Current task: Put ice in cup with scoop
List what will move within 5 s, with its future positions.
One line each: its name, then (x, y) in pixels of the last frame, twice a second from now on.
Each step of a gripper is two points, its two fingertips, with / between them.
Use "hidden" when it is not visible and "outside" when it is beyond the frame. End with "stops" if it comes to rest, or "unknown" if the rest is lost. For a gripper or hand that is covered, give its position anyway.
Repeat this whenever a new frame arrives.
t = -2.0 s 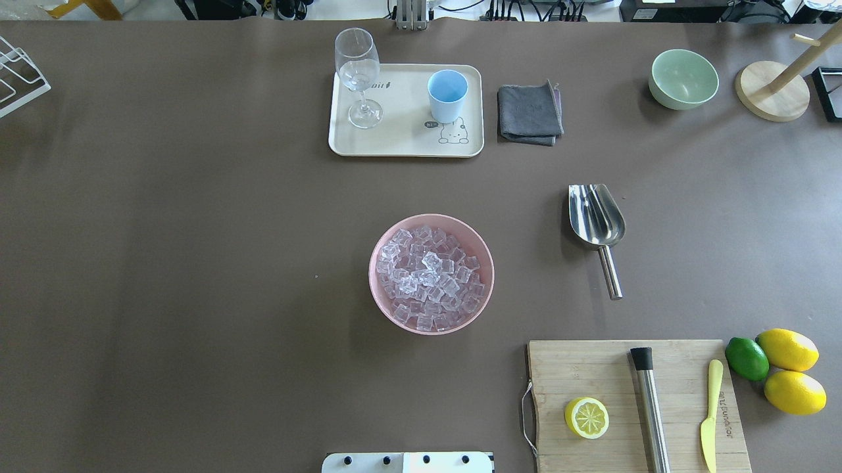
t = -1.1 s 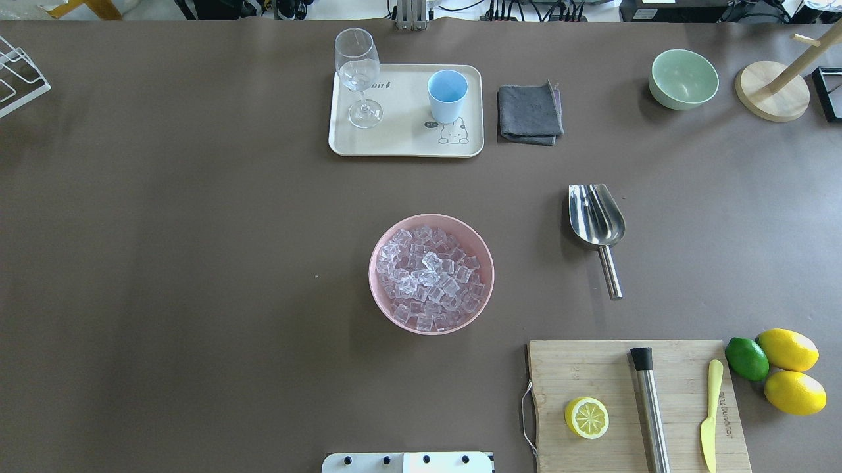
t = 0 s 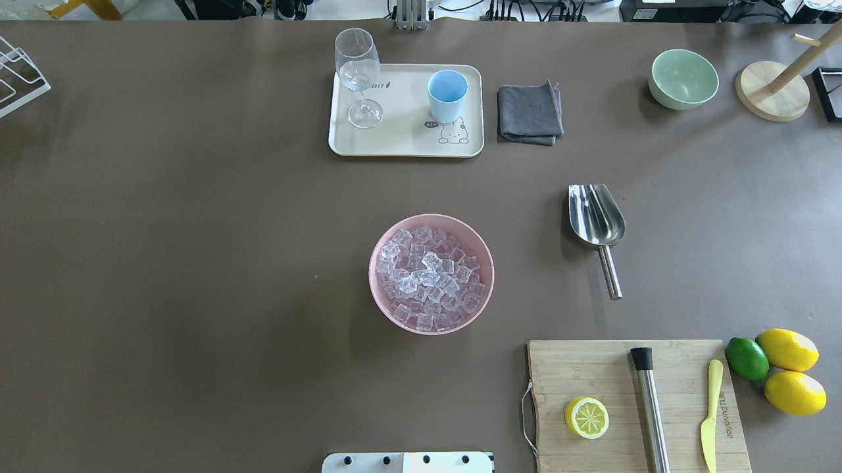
robot's left gripper: outside (60, 113)/(75, 159) (135, 137)/(139, 186) (229, 182)/(223, 231) (260, 214)/(247, 262) (273, 225)/(258, 274) (278, 228)/(264, 277) (309, 246)/(300, 295) (338, 247)/(332, 295) (356, 244)/(351, 291) (358, 246)/(353, 293)
robot's right gripper: outside outside outside (827, 177)/outside (773, 182)/(825, 186) (706, 194)/(759, 201) (633, 213)/(685, 222) (605, 242)/(657, 249) (601, 263)/(653, 266) (600, 277)/(651, 277) (598, 285)/(644, 284)

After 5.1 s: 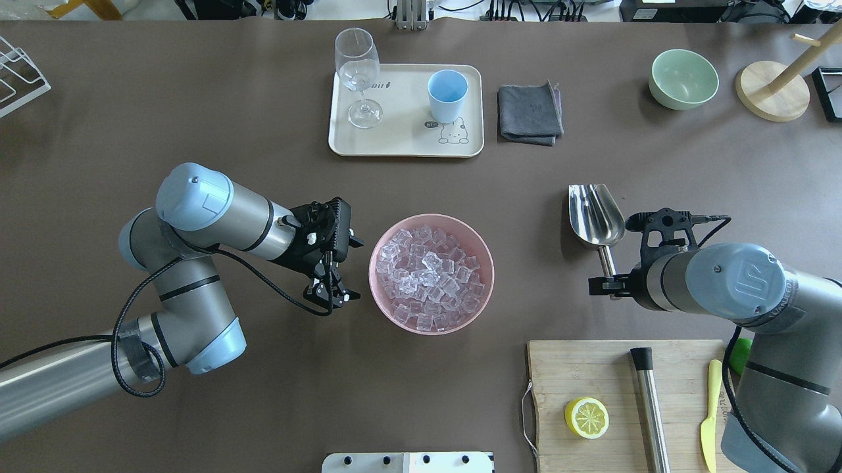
metal scoop: (599, 227) (599, 227) (600, 227) (601, 228) (607, 236) (609, 240) (609, 243) (594, 249) (568, 253) (549, 254) (543, 247)
robot's left gripper: (359, 248)/(354, 295) (361, 253)/(356, 300) (361, 255)/(356, 302) (361, 255)/(356, 302) (362, 258)/(358, 305) (363, 259)/(358, 307) stops
robot's right gripper: (598, 287)/(642, 285) (599, 289)/(632, 287) (600, 288)/(628, 286) (604, 287)/(615, 286) (621, 296)/(633, 294) (640, 302)/(651, 297) (643, 306)/(654, 299) (655, 311)/(665, 301) (628, 299)/(635, 286) (628, 285)/(633, 271) (625, 266)/(628, 250)

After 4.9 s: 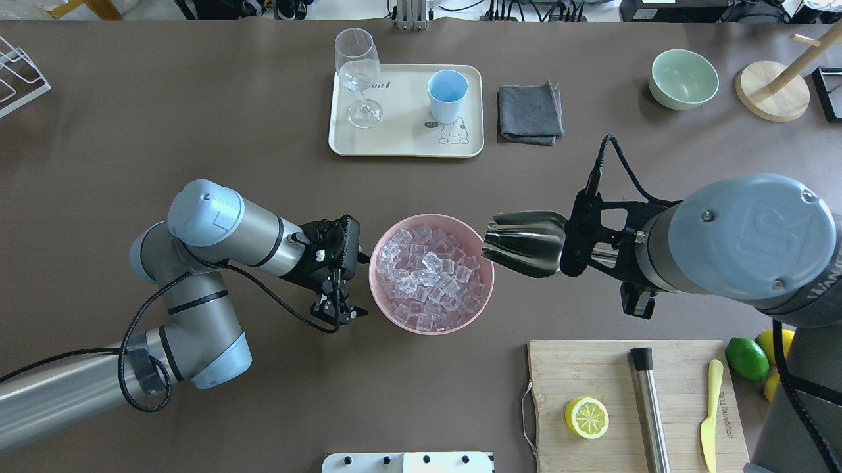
metal scoop: (545, 248) (538, 246) (530, 247) (528, 258) (526, 268) (518, 268) (509, 264) (505, 263) (506, 263) (496, 262) (483, 263)
robot's right gripper: (627, 271)/(630, 257) (625, 256)/(626, 241) (619, 249)/(619, 234) (618, 258)/(616, 243) (616, 266)/(614, 251) (606, 263)/(604, 248) (582, 255)/(580, 240) (585, 256)/(583, 241) (576, 254)/(574, 240) (562, 251)/(560, 237) (548, 249)/(547, 235)

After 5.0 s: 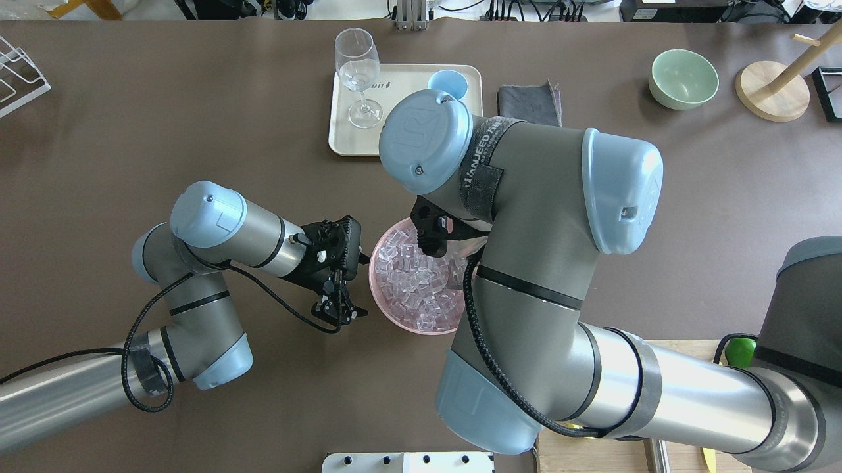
metal scoop: (483, 263) (474, 263) (471, 263) (471, 267) (468, 269) (465, 270) (462, 272) (463, 277) (462, 283) (462, 282) (466, 268)
small cluster of clear ice cubes: (443, 275) (437, 275) (430, 276) (426, 277) (424, 279) (421, 280) (418, 281) (418, 286) (417, 291) (416, 288) (419, 272)
robot's right gripper: (549, 249)/(547, 235) (538, 250)/(537, 236) (541, 254)/(539, 241) (543, 261)/(541, 247) (545, 263)/(543, 250) (542, 269)/(540, 256) (539, 271)/(537, 258) (539, 275)/(537, 263) (533, 280)/(531, 268) (530, 283)/(527, 270) (538, 267)/(536, 255)

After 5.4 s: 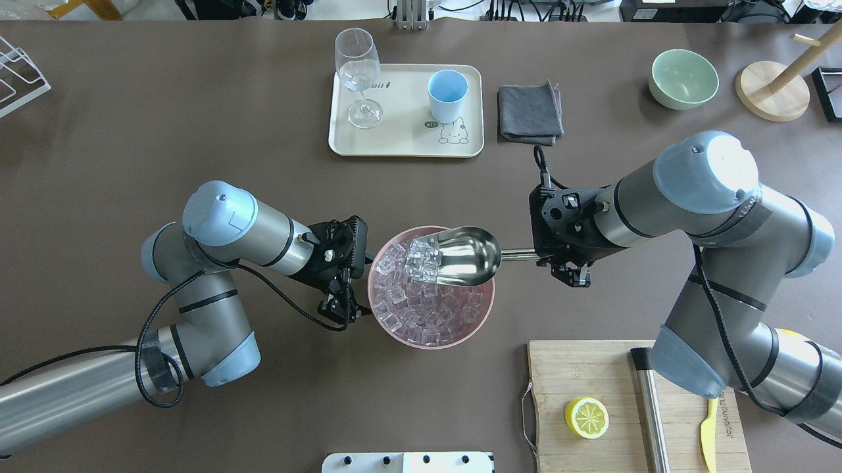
metal scoop: (470, 256) (476, 234) (510, 193) (551, 153) (554, 116) (536, 88) (519, 82) (501, 81) (497, 83) stops
small cluster of clear ice cubes: (422, 259) (430, 233) (463, 189) (507, 146) (517, 107) (505, 78) (488, 75) (471, 75) (464, 79) (461, 84) (450, 89)
robot's left gripper: (370, 265)/(365, 311) (370, 265)/(365, 311) (369, 265)/(364, 312) (368, 261)/(363, 308) (353, 261)/(349, 310) (322, 268)/(318, 317) (292, 259)/(287, 308) (236, 206)/(238, 253) (132, 133)/(147, 175) outside/(14, 125) outside
robot's right gripper: (540, 263)/(538, 251) (546, 251)/(546, 238) (576, 219)/(577, 207) (619, 185)/(621, 174) (614, 153)/(618, 144) (593, 129)/(599, 121) (573, 103)/(580, 96) (553, 111)/(559, 103) (556, 119)/(561, 110) (553, 117)/(559, 108) (556, 113)/(562, 104)

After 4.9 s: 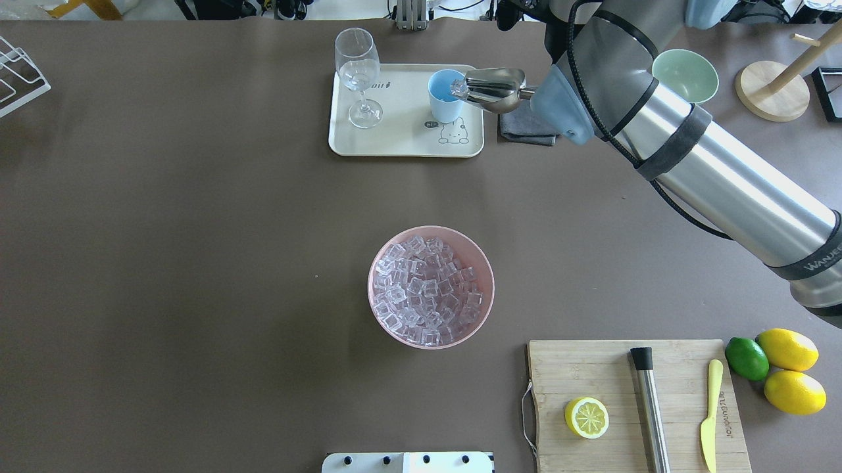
metal scoop: (499, 89) (528, 90) (573, 98) (673, 136) (737, 160) (750, 171) (744, 179) (737, 189) (729, 195) stops
robot's right gripper: (556, 115)/(562, 106) (559, 106)/(566, 98) (626, 131)/(634, 123) (707, 191)/(718, 186) (756, 222)/(769, 221) (758, 228)/(770, 228) (754, 235)/(766, 235) (750, 238)/(761, 238) (740, 237)/(773, 238) (750, 238)/(797, 237) (816, 224)/outside

